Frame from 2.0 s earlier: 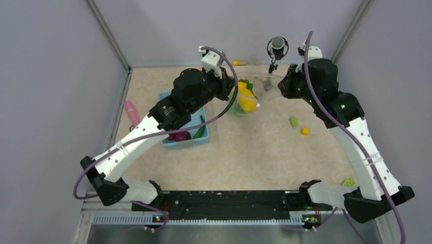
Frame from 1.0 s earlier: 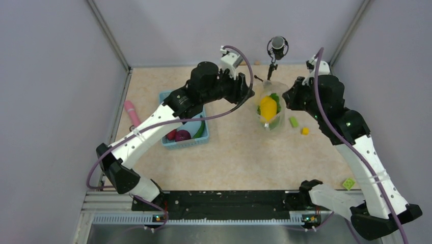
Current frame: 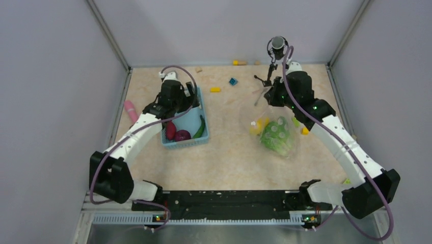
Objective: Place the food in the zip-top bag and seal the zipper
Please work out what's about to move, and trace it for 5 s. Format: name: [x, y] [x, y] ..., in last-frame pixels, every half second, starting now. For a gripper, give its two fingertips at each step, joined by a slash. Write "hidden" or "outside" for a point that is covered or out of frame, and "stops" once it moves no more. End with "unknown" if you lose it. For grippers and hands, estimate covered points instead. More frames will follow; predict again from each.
green lime: hidden [184, 104] [184, 103] [182, 99] [224, 107] [243, 111] [250, 119] [247, 127] [245, 128] stops
yellow toy fruit: [259, 126] [256, 127] [256, 127] [256, 126] [256, 131] [256, 135] [254, 135] stops
robot's left gripper: [179, 106]/[197, 100] [171, 108]/[185, 98] [179, 103]/[187, 97] [175, 101]/[184, 94] [222, 103]/[232, 104] [242, 105]/[249, 112] [243, 109]/[257, 121] [229, 105]/[246, 116] [177, 116]/[197, 111] [167, 129]/[184, 120] [171, 137]/[187, 129]
robot's right gripper: [265, 95]/[265, 95] [266, 101]/[267, 101] [267, 101]/[267, 101] [267, 101]/[267, 101] [263, 106]/[263, 106] [258, 108]/[258, 108] stops

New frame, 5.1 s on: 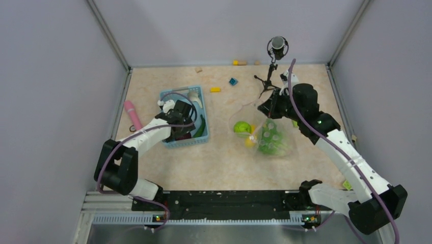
clear zip-top bag: [262, 130] [262, 130] [262, 130] [262, 130] [263, 130] [261, 129] [255, 128] [254, 126] [254, 124] stops
purple onion: [183, 135] [185, 135] [188, 133] [194, 125] [232, 117] [241, 113] [241, 116] [234, 119] [238, 118] [243, 113] [245, 111]
green lettuce: [271, 139] [271, 139] [271, 139] [271, 139] [271, 139] [268, 139] [260, 137] [258, 134] [255, 130] [252, 128] [254, 133]
robot's left gripper: [171, 138]/[188, 129] [175, 139]/[191, 131] [181, 136]/[194, 130] [184, 123]/[198, 117] [232, 114]/[241, 125] [242, 109]/[251, 120] [244, 111]/[256, 125] [240, 113]/[252, 126] [249, 119]/[257, 128] [247, 106]/[258, 113] [252, 98]/[263, 105]
robot's right gripper: [258, 107]/[259, 107] [259, 107]/[259, 107] [260, 107]/[260, 107] [260, 107]/[260, 107] [257, 108]/[258, 108] [251, 108]/[251, 108] [251, 106]/[251, 106] [253, 104]/[254, 104] [256, 101]/[256, 101] stops

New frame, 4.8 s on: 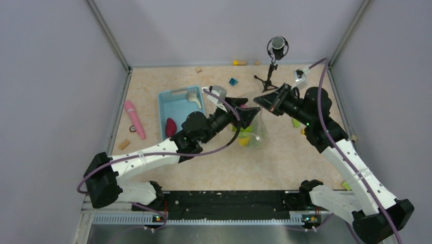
clear zip-top bag: [250, 123] [252, 124] [253, 125] [251, 124] [252, 125] [254, 123] [247, 116] [256, 113] [266, 110] stops
green lime: [240, 127] [238, 127] [238, 127] [238, 127] [238, 128] [240, 125] [253, 107] [257, 118] [256, 124] stops
purple onion: [244, 109] [246, 114] [249, 124] [251, 123] [250, 123] [253, 117] hidden [271, 117] [272, 119] stops
yellow toy fruit: [244, 138] [245, 136] [245, 135] [246, 138] [246, 139] [249, 136] [240, 119] [252, 108] [267, 105] [272, 104] [272, 104]
green lettuce: [251, 131] [256, 134] [259, 137] [258, 136] [259, 137] [264, 136] [234, 128] [243, 123] [257, 119] stops
robot's left gripper: [248, 100]/[259, 107] [249, 97]/[261, 103] [246, 96]/[263, 104] [227, 101]/[246, 106] [217, 116]/[233, 119] [230, 118]/[230, 118] [239, 91]/[239, 91] [251, 92]/[251, 92] [240, 98]/[259, 110] [190, 96]/[209, 94] [186, 126]/[202, 122]
robot's right gripper: [254, 98]/[254, 99] [257, 100]/[257, 100] [258, 101]/[258, 101] [259, 100]/[259, 100] [256, 101]/[257, 101] [261, 97]/[262, 97] [277, 93]/[277, 93] [279, 107]/[280, 107] [277, 110]/[277, 110] stops

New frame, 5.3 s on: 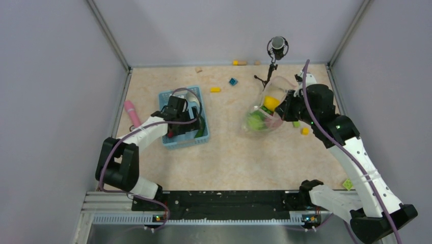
long green pepper: [201, 127] [201, 127] [198, 127] [193, 127] [193, 125] [203, 109] [233, 91] [261, 74] [276, 76] [277, 93] [271, 107]
robot's left gripper: [185, 133]/[202, 128] [186, 133]/[203, 131] [187, 132]/[203, 133] [191, 132]/[196, 132] [191, 130]/[196, 130] [197, 109]/[202, 109] [238, 107]/[239, 112] [258, 77]/[260, 82] [277, 85]/[277, 89] [271, 103]/[272, 106] [260, 114]/[262, 119]
robot's right gripper: [276, 109]/[276, 109] [276, 109]/[276, 109] [276, 109]/[276, 109] [276, 109]/[276, 109] [277, 110]/[278, 110] [276, 111]/[277, 111] [272, 113]/[272, 113] [269, 114]/[269, 114] [268, 114]/[269, 114] [270, 113]/[271, 113] [274, 112]/[274, 112]

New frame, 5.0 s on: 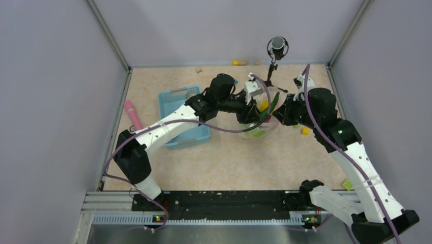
dark red sweet potato: hidden hidden [171, 129] [171, 129] [171, 129] [171, 129] [176, 129] [179, 130] [177, 133] [177, 133] [182, 133]
robot's left gripper: [260, 114]/[262, 119] [253, 107]/[261, 124] [207, 92]/[226, 98] [171, 110]/[190, 107] [167, 118]/[183, 115] [168, 121]/[183, 118] [170, 122]/[184, 118] [180, 123]/[193, 118] [175, 124]/[189, 119] [171, 129]/[185, 124] [174, 133]/[188, 129]

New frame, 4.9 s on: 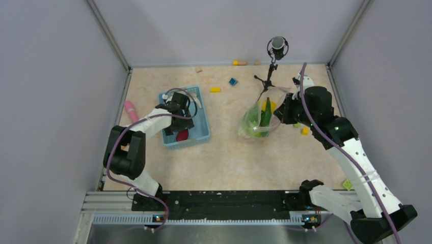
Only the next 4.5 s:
clear zip-top bag: [262, 113] [262, 113] [261, 113] [259, 121] [255, 127] stops
green lime: [253, 129] [253, 129] [253, 128] [253, 137] [253, 145] stops
long green pepper: [267, 114] [267, 114] [265, 113] [254, 119] [243, 126] stops
dark red sweet potato: [182, 133] [183, 132] [192, 117] [210, 97] [229, 91] [244, 92] [248, 100] [248, 109] [250, 117] [250, 117]
yellow toy fruit: [269, 106] [269, 106] [268, 105] [260, 112] [250, 118] [248, 117] [250, 117] [253, 117] stops
green lettuce: [253, 120] [253, 120] [253, 120] [258, 131] [257, 141] [251, 139] [252, 140] stops
robot's left gripper: [173, 134]/[189, 128] [179, 133]/[188, 130] [186, 116]/[194, 113] [212, 93]/[219, 94] [229, 85]/[235, 89] [244, 88]/[251, 90] [247, 91]/[254, 93] [241, 100]/[256, 105] [215, 94]/[234, 96] [181, 103]/[196, 94]
robot's right gripper: [275, 112]/[275, 112] [275, 112]/[275, 112] [274, 112]/[275, 112] [265, 104]/[265, 104] [255, 103]/[255, 103] [255, 105]/[255, 105] [257, 107]/[257, 107] [259, 107]/[260, 106] stops

